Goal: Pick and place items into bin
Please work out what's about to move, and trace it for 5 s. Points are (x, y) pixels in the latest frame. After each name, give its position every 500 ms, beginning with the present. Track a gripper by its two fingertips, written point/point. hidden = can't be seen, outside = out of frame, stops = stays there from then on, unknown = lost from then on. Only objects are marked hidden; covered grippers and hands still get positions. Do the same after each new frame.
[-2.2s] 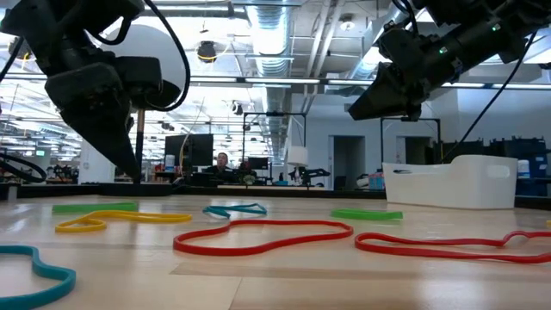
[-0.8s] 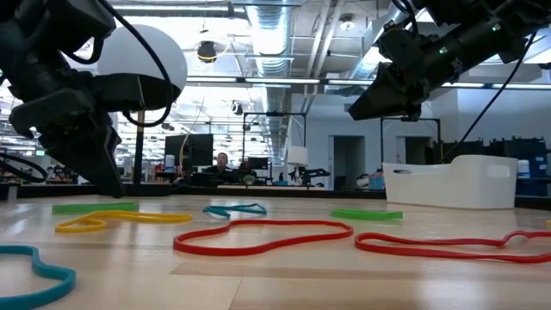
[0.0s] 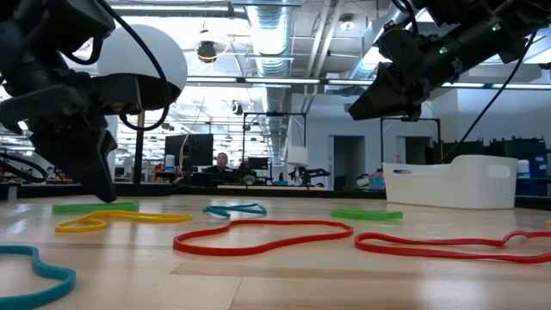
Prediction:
green rubber band: (96, 208) (96, 208) (96, 208) (101, 205) (102, 205) (101, 206) (100, 207) (114, 202) (166, 177) (193, 160) (193, 160)
robot's left gripper: (111, 200)/(108, 199) (105, 203)/(102, 203) (97, 207)/(94, 207) (107, 200)/(107, 200) (120, 194)/(120, 194) (120, 196)/(116, 197) (117, 215)/(113, 219) (133, 208)/(132, 208) (191, 161)/(191, 161) (211, 148)/(211, 148) (213, 146)/(213, 146)
robot's right gripper: (349, 113)/(352, 117) (349, 113)/(352, 117) (349, 113)/(352, 117) (349, 113)/(352, 117) (349, 113)/(352, 117) (349, 113)/(352, 117) (349, 113)/(352, 117) (349, 112)/(351, 117) (296, 92)/(297, 98) (225, 141)/(230, 146) (217, 144)/(223, 149)

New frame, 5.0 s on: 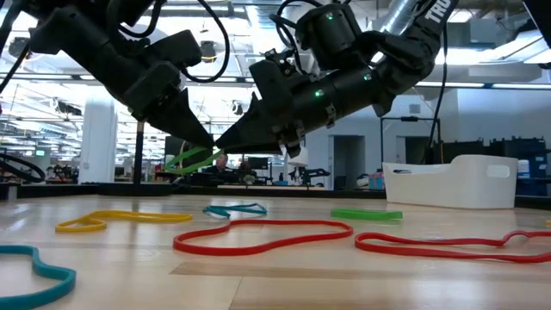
green rubber band: (193, 160) (199, 156) (202, 156) (252, 161) (302, 167) hidden hidden hidden hidden hidden hidden
robot's left gripper: (213, 146)/(213, 146) (219, 138)/(219, 138) (218, 140)/(218, 140) (217, 139)/(219, 139) (217, 139)/(219, 139) (215, 141)/(217, 141) (205, 151)/(207, 151) (205, 150)/(207, 151) (203, 156)/(204, 156) (199, 161)/(200, 159) (197, 162)/(198, 161)
robot's right gripper: (217, 144)/(223, 149) (218, 144)/(223, 149) (221, 149)/(221, 149) (231, 164)/(232, 164) (303, 153)/(303, 153) (406, 131)/(406, 131) (438, 162)/(439, 161) (421, 165)/(428, 162) (394, 157)/(400, 153) (285, 94)/(288, 100) (243, 171)/(247, 173)

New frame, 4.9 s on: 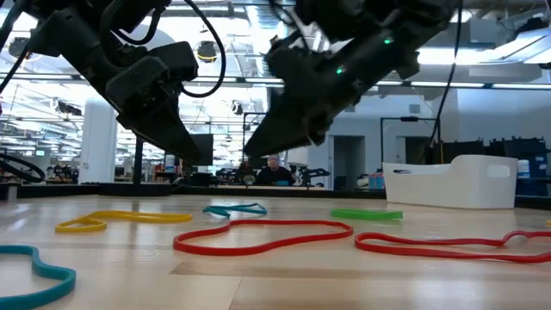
teal rubber band: (234, 209) (234, 209) (234, 209) (238, 209) (237, 209) (235, 210) (236, 210) (238, 207) (293, 204) stops
robot's right gripper: (246, 153)/(250, 156) (254, 208)/(259, 205) (250, 205)/(255, 203) (254, 205)/(259, 203) (247, 205)/(253, 204) (250, 205)/(256, 204) (254, 208)/(259, 207) (262, 190)/(262, 190) (376, 117)/(376, 117) (333, 137)/(334, 137) (301, 208)/(303, 202)

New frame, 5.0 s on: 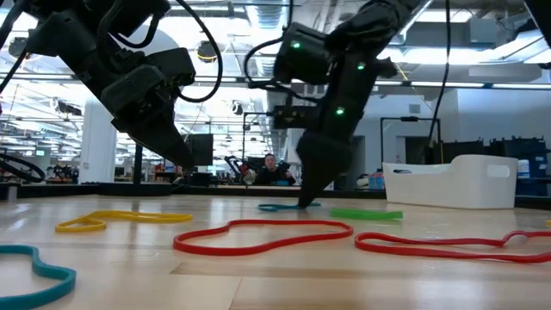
teal rubber band: (289, 207) (276, 206) (276, 203) (281, 185) (323, 179) (384, 167) (427, 163) hidden hidden hidden hidden
robot's left gripper: (192, 167)/(192, 166) (190, 168)/(190, 168) (190, 168)/(190, 168) (190, 168)/(190, 168) (187, 171)/(187, 170) (186, 171)/(187, 171) (183, 174)/(183, 174) stops
robot's right gripper: (301, 208)/(303, 202) (296, 214)/(297, 214) (286, 218)/(286, 218) (266, 165)/(266, 165) (297, 174)/(297, 174) (400, 143)/(400, 143) (439, 149)/(439, 149) (432, 162)/(434, 158) (410, 134)/(413, 130) (374, 87)/(375, 93) (384, 173)/(385, 175)

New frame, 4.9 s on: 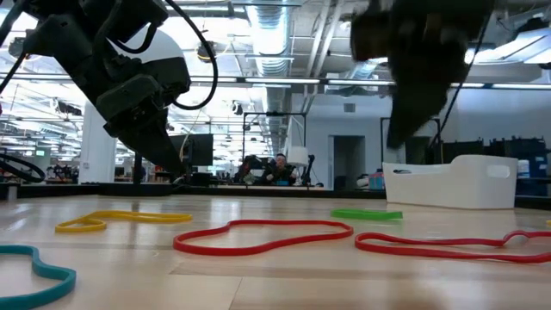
green rubber band: (367, 214) (367, 214) (367, 214) (367, 214) (367, 214) (367, 214) (367, 214) (389, 162) (417, 96) (432, 150) hidden
robot's left gripper: (181, 174)/(182, 174) (182, 174)/(182, 174) (180, 175)/(180, 175) (180, 175)/(180, 175) (198, 161)/(199, 158) (197, 162)/(198, 159) (193, 166)/(194, 163) stops
robot's right gripper: (389, 144)/(389, 149) (367, 198)/(370, 198) (363, 198)/(366, 199) (358, 197)/(361, 197) (358, 196)/(362, 196) (349, 193)/(353, 192) (354, 225)/(358, 222) (353, 189)/(353, 188) (408, 94)/(408, 94) (437, 148)/(437, 148) (439, 173)/(439, 173)

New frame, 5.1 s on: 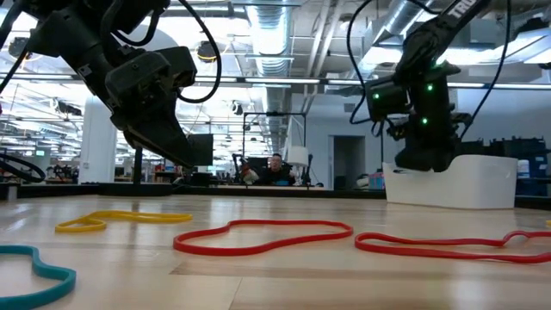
yellow rubber band: (121, 220) (121, 220) (121, 220) (121, 220) (121, 220) (122, 219) (123, 218) (124, 216) (143, 203) (215, 145) (246, 117)
robot's left gripper: (193, 165)/(194, 163) (193, 165)/(194, 163) (193, 165)/(194, 163) (179, 170)/(178, 166) (128, 182)/(121, 178) (116, 188)/(110, 184) (115, 224)/(111, 224) (108, 228)/(104, 228) (162, 186)/(162, 186) (234, 114)/(234, 114) (271, 80)/(271, 80)
robot's right gripper: (440, 177)/(441, 176) (440, 178)/(441, 178) (436, 178)/(439, 173) (408, 146)/(410, 143) (362, 103)/(357, 107) (390, 89)/(377, 99) (388, 164)/(379, 171) (300, 88)/(296, 96) (286, 91)/(286, 97) (281, 81)/(280, 87) (279, 81)/(279, 88)

